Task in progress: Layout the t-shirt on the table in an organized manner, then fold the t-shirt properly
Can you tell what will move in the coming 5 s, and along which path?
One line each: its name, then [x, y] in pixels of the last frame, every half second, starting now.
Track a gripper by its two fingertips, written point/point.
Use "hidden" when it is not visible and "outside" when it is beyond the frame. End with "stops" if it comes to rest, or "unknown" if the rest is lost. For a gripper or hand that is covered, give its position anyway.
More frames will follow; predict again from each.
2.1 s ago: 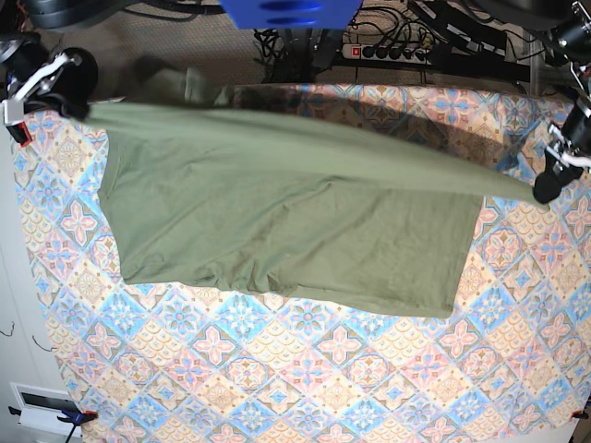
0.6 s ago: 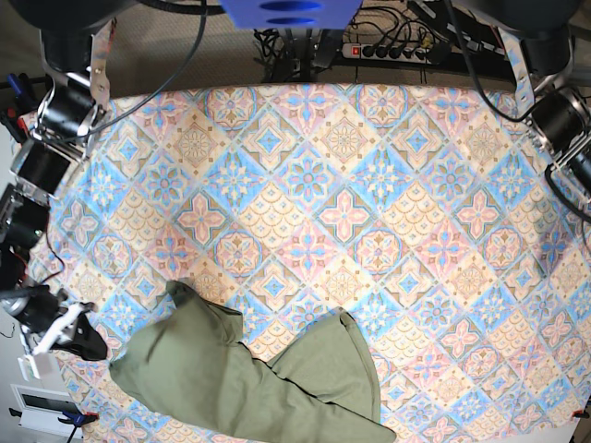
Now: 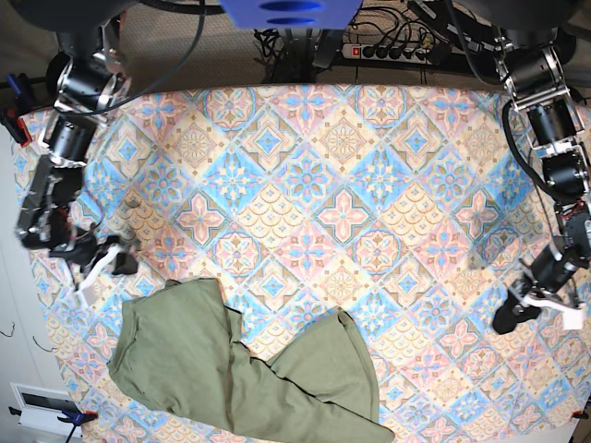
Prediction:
green t-shirt: [242, 374] [242, 374] [242, 374] [242, 374] [242, 374] [242, 374] [242, 374] [232, 351] [206, 300] [180, 253] [161, 221]
robot's left gripper: [501, 320]/[495, 326] [450, 279]/[437, 291] [449, 258]/[436, 270] [448, 257]/[435, 269] [448, 257]/[435, 269] [448, 257]/[435, 269] [448, 257]/[435, 269] [448, 257]/[435, 269] [449, 261]/[435, 273] [423, 277]/[411, 289] [289, 261]/[277, 274]
robot's right gripper: [133, 269]/[126, 270] [177, 262]/[161, 265] [200, 286]/[178, 285] [219, 314]/[197, 310] [199, 290]/[178, 285] [210, 280]/[189, 274] [208, 299]/[196, 295] [168, 271]/[167, 271] [152, 157]/[151, 157] [72, 87]/[70, 87] [56, 72]/[55, 72]

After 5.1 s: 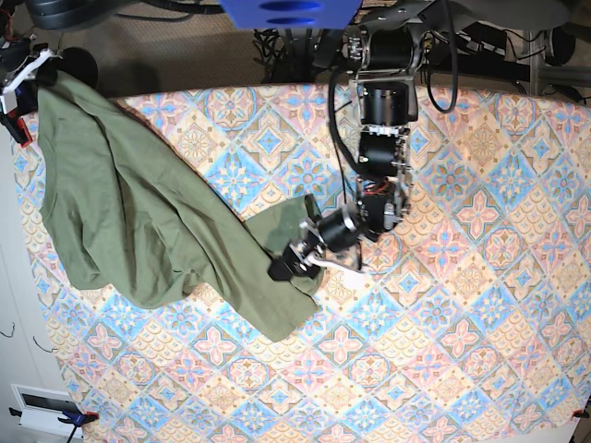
green t-shirt: [159, 217] [159, 217] [159, 217] [159, 217] [159, 217] [159, 217] [159, 217] [158, 217] [157, 217] [156, 216] [187, 237]
robot's left gripper: [283, 255]/[270, 269] [265, 255]/[251, 269] [254, 263]/[244, 270] [250, 283]/[249, 284] [288, 270]/[286, 272] [267, 303]/[257, 317] [273, 275]/[263, 289] [275, 272]/[265, 286] [237, 255]/[226, 268] [230, 245]/[228, 247] [296, 301]/[294, 303]
robot's right gripper: [56, 71]/[55, 71] [55, 79]/[54, 79] [58, 74]/[57, 75] [57, 90]/[56, 90] [57, 86]/[56, 86] [57, 86]/[56, 87] [57, 86]/[56, 86] [58, 88]/[57, 88] [58, 90]/[57, 90] [58, 90]/[57, 90] [58, 106]/[57, 106]

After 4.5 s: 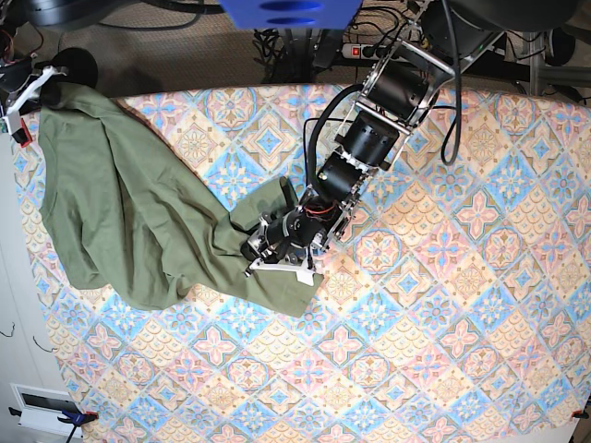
green t-shirt: [156, 216] [189, 239] [216, 243] [238, 243] [246, 237] [249, 233] [249, 233] [249, 233] [249, 232] [247, 235] [246, 248]
robot's left gripper: [230, 245]/[229, 247] [300, 304]/[298, 306] [372, 335]/[370, 337] [383, 227]/[376, 230] [409, 186]/[397, 194] [420, 167]/[405, 180] [441, 167]/[426, 185] [440, 184]/[428, 205] [424, 206]/[423, 207] [456, 225]/[456, 225] [498, 255]/[498, 256]
robot's right gripper: [58, 90]/[57, 90] [58, 111]/[56, 111] [56, 180]/[55, 180] [66, 199]/[65, 199] [68, 194]/[67, 194] stops

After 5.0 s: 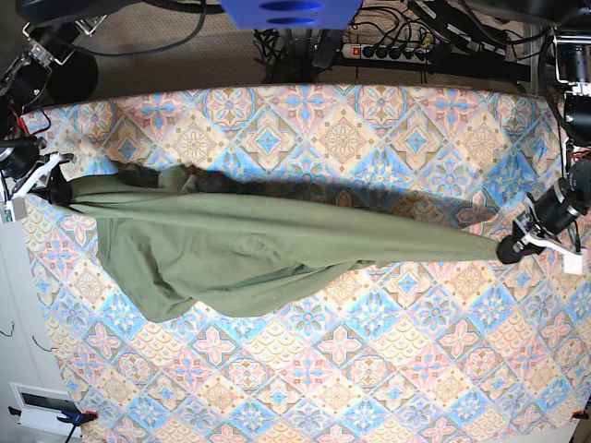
green t-shirt: [245, 243] [263, 316] [282, 375] [309, 378] [295, 288] [294, 286] [288, 283] stops
robot's left gripper: [496, 252]/[496, 253] [481, 378]/[480, 379] outside [552, 415]/[551, 416] [564, 276]/[564, 276] [549, 212]/[548, 213] [417, 214]/[404, 229] [409, 203]/[399, 220] [383, 202]/[378, 209] [404, 188]/[404, 188] [415, 183]/[409, 194]
robot's right gripper: [69, 190]/[68, 190] [72, 312]/[71, 312] outside [98, 344]/[97, 344] [120, 235]/[119, 235] [114, 190]/[113, 191] [110, 193]/[108, 194] [99, 195]/[98, 196] stops

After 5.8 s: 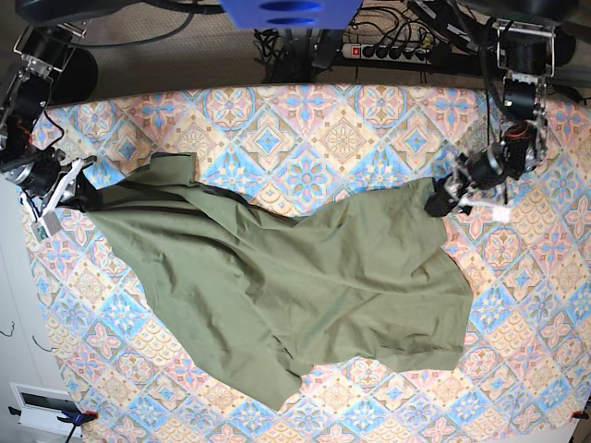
green t-shirt: [285, 280] [286, 271] [290, 247] [295, 219] [294, 199] [290, 209] [289, 214] stops
robot's left gripper: [428, 190]/[420, 204] [409, 190]/[408, 190] [462, 176]/[462, 177] [493, 147]/[493, 147] [497, 116]/[497, 116] [476, 167]/[476, 167] [480, 188]/[480, 189] [483, 179]/[483, 179] [489, 170]/[485, 177] [480, 190]/[475, 197] [476, 183]/[470, 190]
robot's right gripper: [99, 195]/[98, 196] [99, 195]/[98, 196] [105, 170]/[104, 171] [114, 100]/[113, 101] [98, 70]/[97, 71] [98, 129]/[97, 129] [133, 164]/[132, 165] [126, 169]/[125, 169] [131, 164]/[123, 165] [127, 120]/[107, 127] [163, 96]/[144, 101]

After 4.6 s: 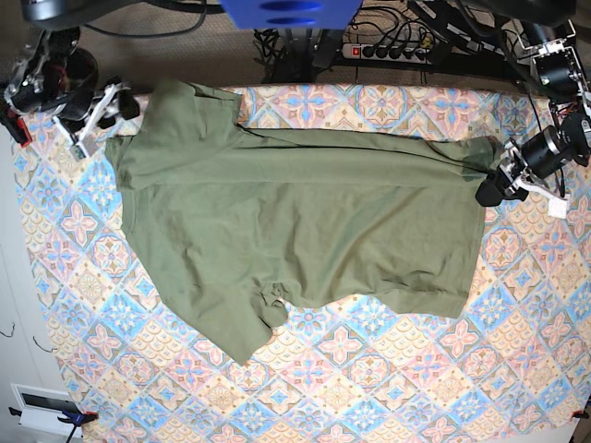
robot's left gripper: [480, 189]/[475, 195] [476, 184]/[470, 190] [476, 185]/[471, 191] [469, 181]/[464, 188] [460, 176]/[454, 183] [461, 177]/[456, 184] [461, 177]/[456, 184] [473, 227]/[469, 235] [473, 261]/[454, 284] [481, 261]/[467, 288] [454, 271]/[454, 271]
robot's right gripper: [138, 104]/[117, 112] [163, 96]/[145, 101] [183, 95]/[178, 97] [165, 128]/[164, 129] [176, 196]/[175, 197] [165, 145]/[164, 145] [145, 140]/[133, 142] [138, 162]/[123, 165] [146, 185]/[131, 190] [144, 204]/[129, 208] [146, 198]/[130, 201]

